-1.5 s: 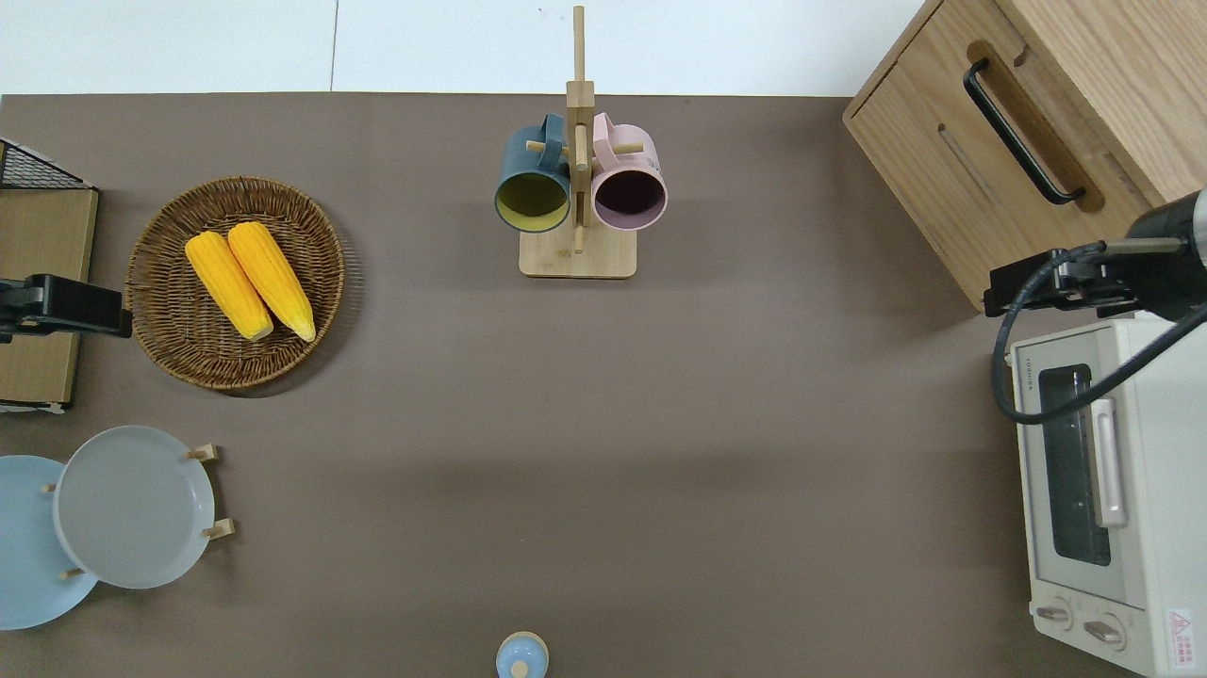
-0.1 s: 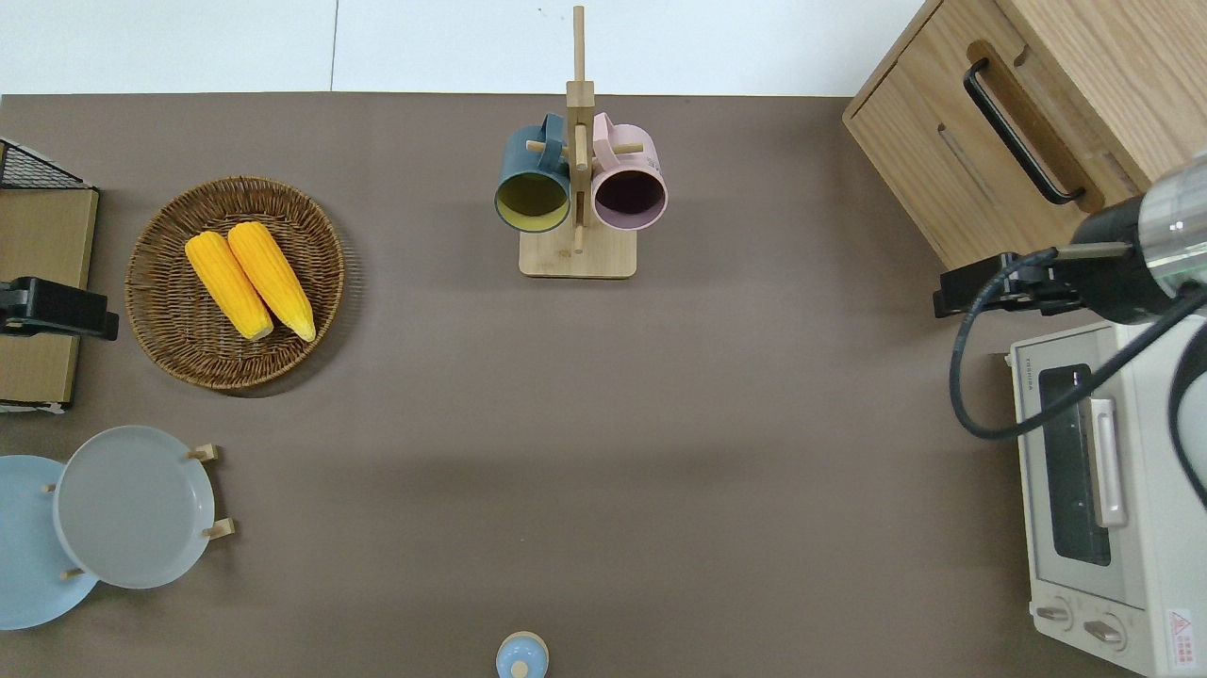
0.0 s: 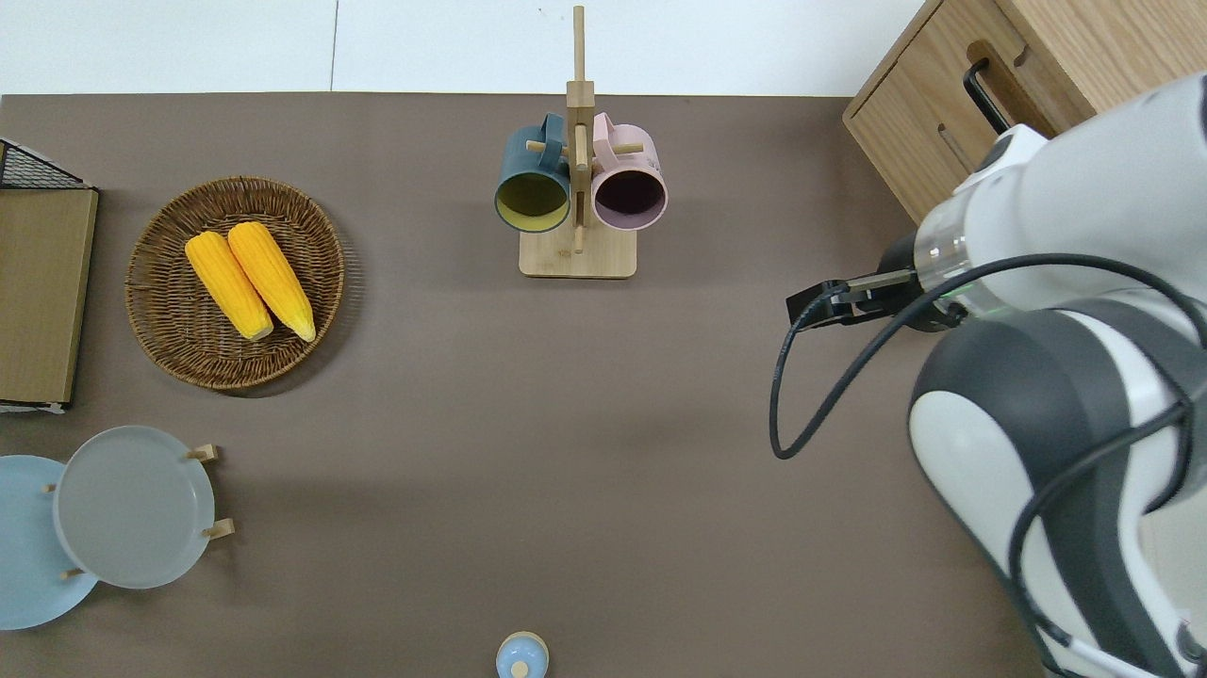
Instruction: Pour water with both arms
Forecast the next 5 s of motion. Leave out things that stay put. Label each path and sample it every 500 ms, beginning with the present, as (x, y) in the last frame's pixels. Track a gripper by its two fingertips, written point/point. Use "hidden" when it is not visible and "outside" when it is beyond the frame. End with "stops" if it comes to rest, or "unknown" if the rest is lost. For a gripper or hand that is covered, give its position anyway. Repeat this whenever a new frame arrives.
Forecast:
right gripper: (790, 316)/(790, 299) (737, 315)/(735, 299) (683, 313)/(680, 298) (650, 286)/(645, 271) (638, 256)/(633, 240) (637, 249)/(631, 232) (637, 247)/(631, 230) (637, 242)/(630, 223) (635, 232)/(631, 209) (635, 226)/(633, 202) (642, 219)/(640, 195)

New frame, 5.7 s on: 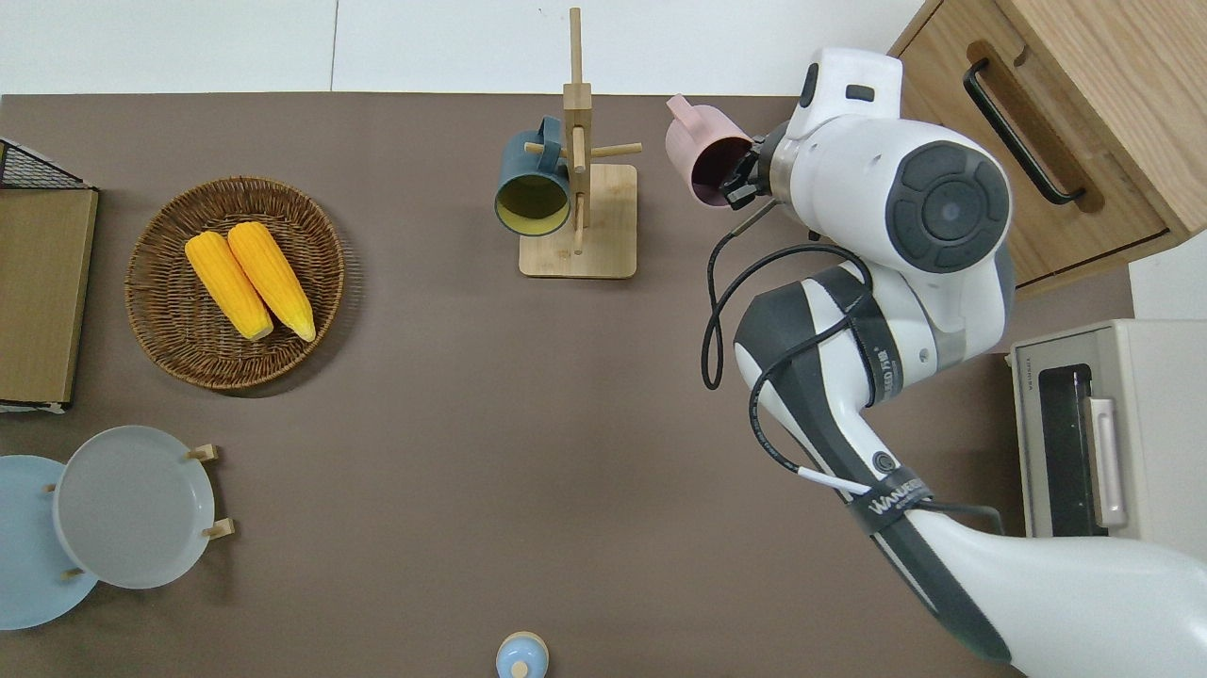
pink mug: (709, 153) (764, 197) (790, 277) (724, 326) (583, 405) (470, 433) (441, 431) (430, 423) (420, 415) stops
white and silver water bottle: hidden hidden hidden hidden (8, 288) (47, 303) (87, 316) (126, 328) (165, 339) (215, 365) (267, 392)
left gripper: outside outside outside outside outside (85, 296)/(87, 331) (123, 312)/(120, 345) (170, 331)/(161, 363) (218, 351)/(202, 380) (267, 381)/(246, 407) (316, 412)/(290, 435)
right gripper: (726, 200)/(722, 179) (782, 239)/(779, 219) (807, 315)/(805, 292) (737, 364)/(732, 344) (595, 420)/(576, 404) (486, 440)/(466, 428) (456, 438)/(434, 426) (443, 432)/(421, 420) (430, 426)/(407, 413) (474, 385)/(463, 366) (527, 338)/(530, 312)

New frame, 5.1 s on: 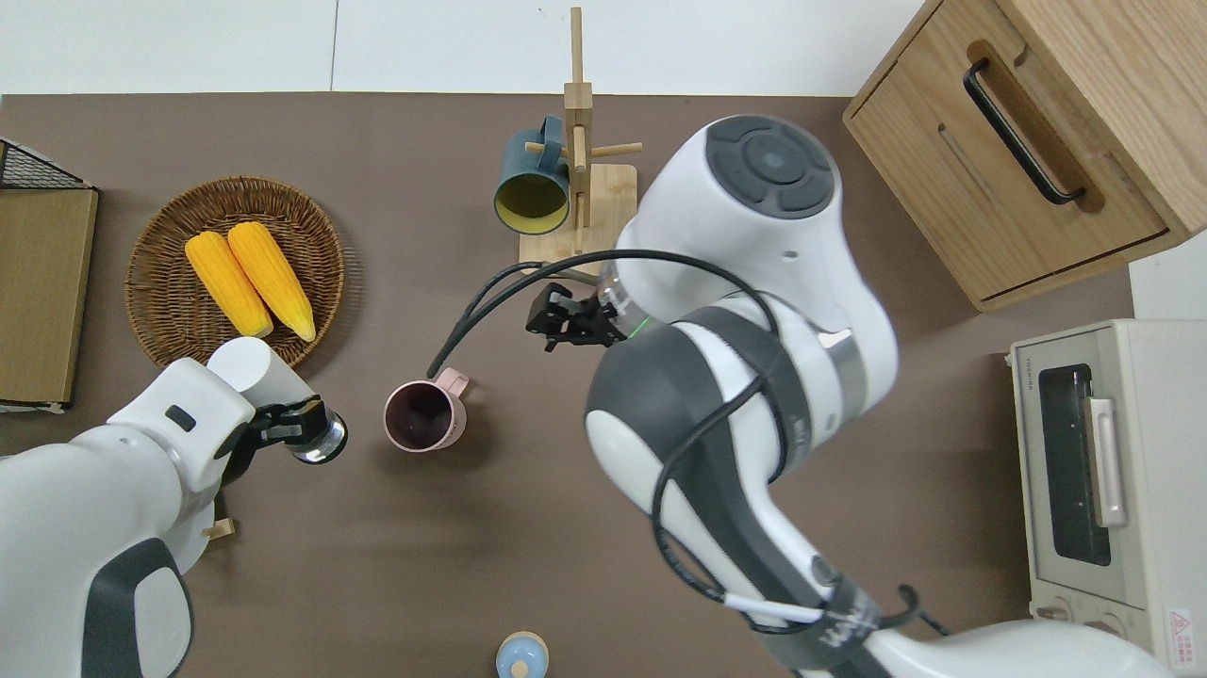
white and silver water bottle: (274, 395) (306, 422) (339, 448) (371, 473) (386, 478) (393, 479) (398, 480) stops
left gripper: (323, 416)/(296, 439) (355, 444)/(327, 467) (388, 473)/(358, 495) (420, 499)/(387, 521) (434, 501)/(397, 515) (438, 498)/(399, 510) (441, 494)/(400, 506) (444, 487)/(402, 500) (447, 480)/(404, 493) (447, 478)/(404, 492) (447, 469)/(403, 484)
right gripper: (534, 331)/(539, 305) (645, 314)/(647, 291) (756, 297)/(756, 277) (863, 281)/(859, 264) (910, 282)/(907, 264) (924, 276)/(920, 258) (933, 269)/(929, 251) (943, 260)/(939, 240) (952, 250)/(949, 230) stops

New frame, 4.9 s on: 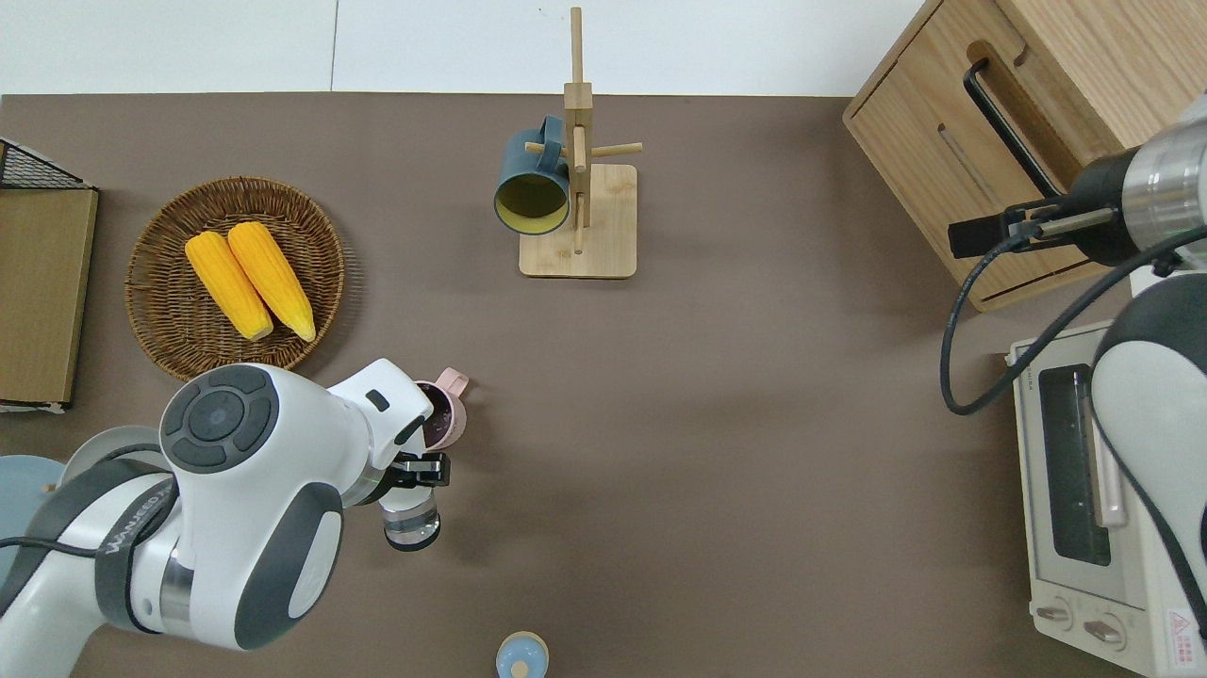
white and silver water bottle: (407, 480) (405, 483) (400, 487) (396, 486) (385, 478) (326, 449) (209, 378) (98, 293) (49, 252) hidden hidden
left gripper: (447, 469)/(404, 484) (446, 473)/(402, 487) (443, 479)/(400, 492) (439, 483)/(397, 496) (429, 482)/(388, 496) (368, 455)/(335, 477) (259, 386)/(240, 416) (144, 291)/(136, 326) (74, 235)/(74, 275) outside outside

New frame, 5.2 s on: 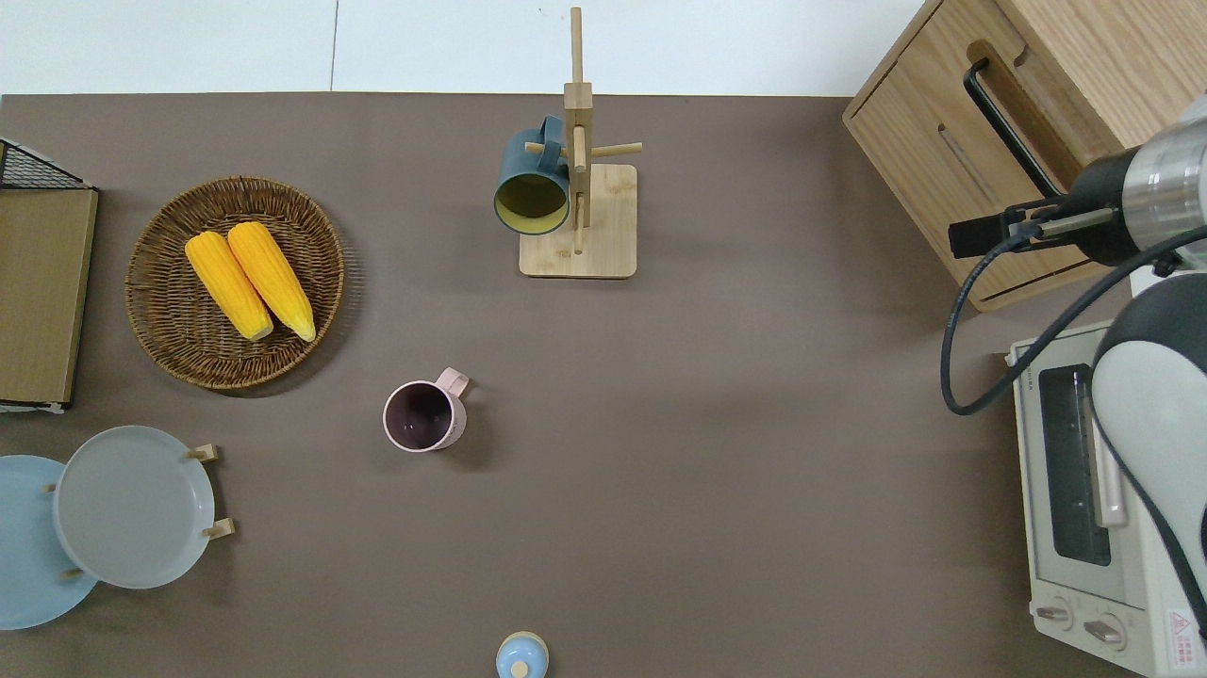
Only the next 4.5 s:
left gripper: outside outside outside outside outside outside outside (66, 296)/(57, 286) (179, 331)/(173, 318) (238, 342)/(234, 327)

